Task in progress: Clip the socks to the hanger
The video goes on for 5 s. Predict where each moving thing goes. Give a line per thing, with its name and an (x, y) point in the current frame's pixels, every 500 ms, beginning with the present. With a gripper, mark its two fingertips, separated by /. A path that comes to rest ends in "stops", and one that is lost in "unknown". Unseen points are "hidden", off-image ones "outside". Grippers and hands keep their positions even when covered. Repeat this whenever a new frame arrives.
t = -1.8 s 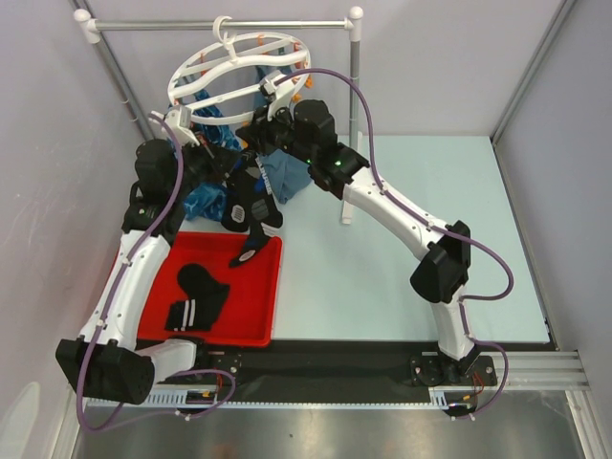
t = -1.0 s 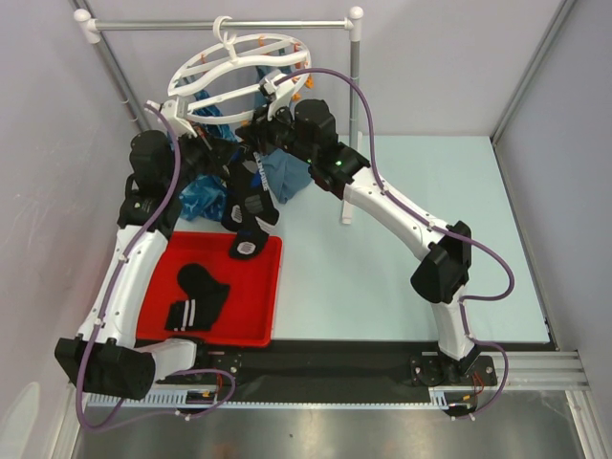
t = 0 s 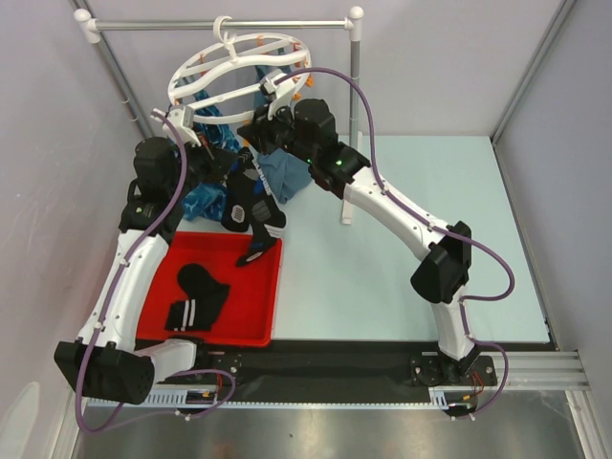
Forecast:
black sock with blue and grey patches: (262, 206) (260, 204) (256, 201) (251, 198) (252, 196) (255, 195) (258, 193) stops
robot's left gripper: (236, 154)/(236, 154) (241, 152)/(241, 152) (239, 145)/(239, 145) (238, 135)/(238, 135) (238, 136)/(238, 136) (238, 135)/(238, 135) (239, 135)/(239, 135) (235, 134)/(252, 133) (213, 166)/(236, 167) (237, 246)/(258, 242) (247, 225)/(264, 221)
robot's right gripper: (241, 130)/(245, 127) (242, 128)/(245, 126) (241, 128)/(245, 126) (241, 128)/(245, 125) (241, 128)/(245, 125) (237, 131)/(252, 122) (234, 129)/(264, 112) (235, 131)/(262, 116) (262, 142)/(289, 125) (298, 158)/(324, 143) (302, 168)/(328, 153)

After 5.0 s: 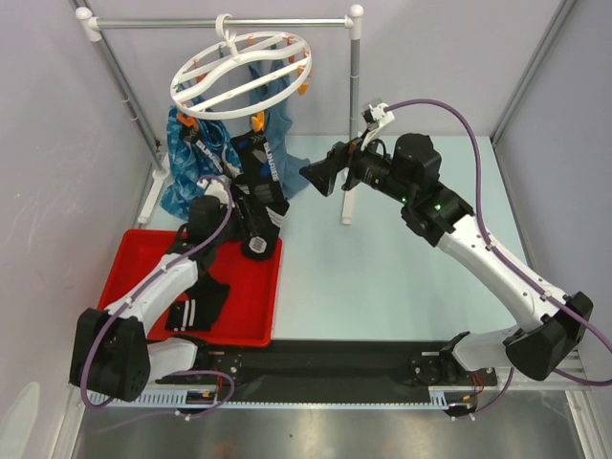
black sock with blue and grey patches: (262, 193) (263, 169) (271, 153) (299, 156) (299, 156) (297, 156) (266, 168) (230, 178) stops
robot's left gripper: (249, 224)/(264, 221) (251, 195)/(251, 195) (225, 194)/(236, 189) (213, 200)/(228, 195) (194, 211)/(210, 203) (196, 219)/(207, 207) (203, 214)/(212, 203) (218, 221)/(230, 208) (220, 205)/(233, 195) (220, 197)/(221, 197) (216, 197)/(216, 196)
robot's right gripper: (302, 168)/(328, 153) (306, 168)/(332, 154) (308, 168)/(334, 154) (303, 163)/(328, 146) (292, 171)/(313, 150) (294, 161)/(310, 142) (249, 175)/(250, 174) (216, 184)/(219, 180) (217, 181)/(221, 176) (234, 185)/(245, 176) (302, 120)/(320, 111)

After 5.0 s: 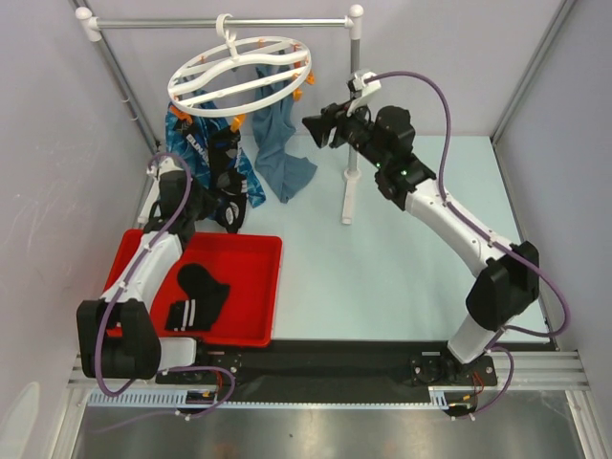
white round clip hanger: (239, 75) (240, 75) (239, 75) (238, 75) (232, 77) (227, 82) (220, 88) (223, 82) stops
black sock with blue and grey patches: (226, 178) (228, 178) (225, 178) (224, 178) (215, 179) (204, 179) (190, 174) (196, 167) stops
robot's left gripper: (216, 197)/(216, 196) (215, 197)/(216, 196) (212, 199)/(212, 198) (211, 201)/(212, 200) (207, 203)/(210, 200) (183, 217)/(200, 200) (186, 205)/(199, 193) (199, 192)/(211, 179) (194, 181)/(207, 168) stops
robot's right gripper: (302, 120)/(320, 111) (290, 126)/(307, 107) (288, 118)/(304, 99) (285, 104)/(301, 88) (275, 102)/(279, 98) (249, 123)/(253, 119) (227, 130)/(233, 126) (219, 140)/(237, 126) (281, 141)/(302, 117) (283, 156)/(288, 128) (263, 142)/(267, 112)

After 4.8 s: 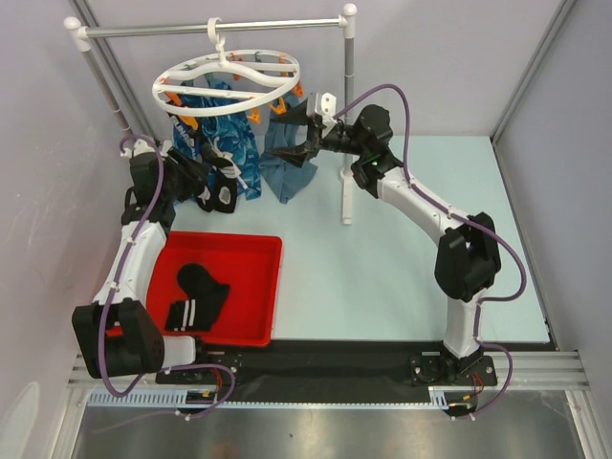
black sock with blue and grey patches: (200, 166) (200, 166) (200, 166) (201, 165) (201, 165) (201, 165) (206, 167) (213, 171) stops
black sock with white stripes: (201, 297) (201, 297) (201, 297) (201, 297) (201, 297) (201, 297) (201, 297) (201, 297) (202, 297) (205, 297) (217, 281)
black sock with white stripes: (199, 299) (199, 299) (199, 299) (199, 299) (199, 299) (199, 299) (199, 299) (199, 299) (200, 299) (203, 299) (218, 287)
robot's left gripper: (195, 179)/(207, 167) (195, 179)/(207, 167) (194, 179)/(207, 167) (194, 180)/(207, 167) (195, 180)/(207, 168) (195, 180)/(207, 168) (193, 193)/(213, 174) (185, 220)/(205, 200) (191, 289)/(206, 260) (211, 307)/(219, 283) (218, 283)/(218, 283)
robot's right gripper: (268, 149)/(272, 119) (259, 137)/(263, 110) (246, 135)/(251, 109) (243, 124)/(249, 103) (242, 119)/(248, 102) (243, 108)/(246, 100) (243, 107)/(247, 101) (242, 112)/(246, 107) (242, 119)/(247, 113) (240, 122)/(244, 117) (238, 123)/(242, 118)

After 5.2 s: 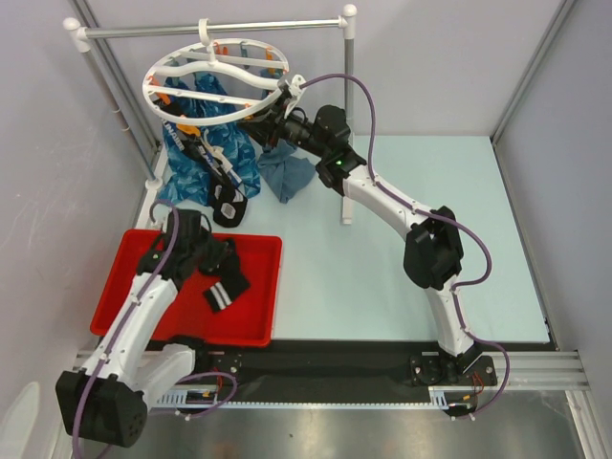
black sock with white stripes: (224, 271) (239, 265) stops
black sock with white stripes: (227, 279) (243, 272) stops
robot's left gripper: (228, 249)/(228, 249) (215, 267)/(230, 251) (210, 288)/(216, 274) (215, 292)/(218, 284) (213, 291)/(216, 282) (208, 274)/(208, 274) (193, 247)/(205, 232) (208, 274)/(216, 258) (213, 283)/(217, 272) (213, 287)/(217, 274) (214, 280)/(216, 274)

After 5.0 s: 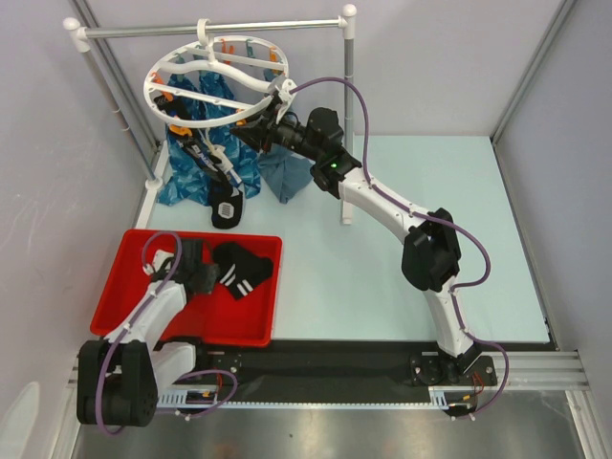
black sock with white stripes: (240, 265) (238, 260) (227, 213) (249, 199) (254, 200) (247, 196) (247, 194) (244, 190) (243, 189) (237, 186) (245, 188)
black sock with white stripes: (244, 272) (243, 273) (230, 279) stops
robot's left gripper: (214, 280)/(216, 274) (206, 252)/(206, 252) (217, 172)/(217, 172) (237, 161)/(237, 161) (249, 169)/(249, 169) (237, 158)/(237, 158) (236, 149)/(236, 149) (231, 146)/(231, 146) (230, 143)/(230, 143) stops

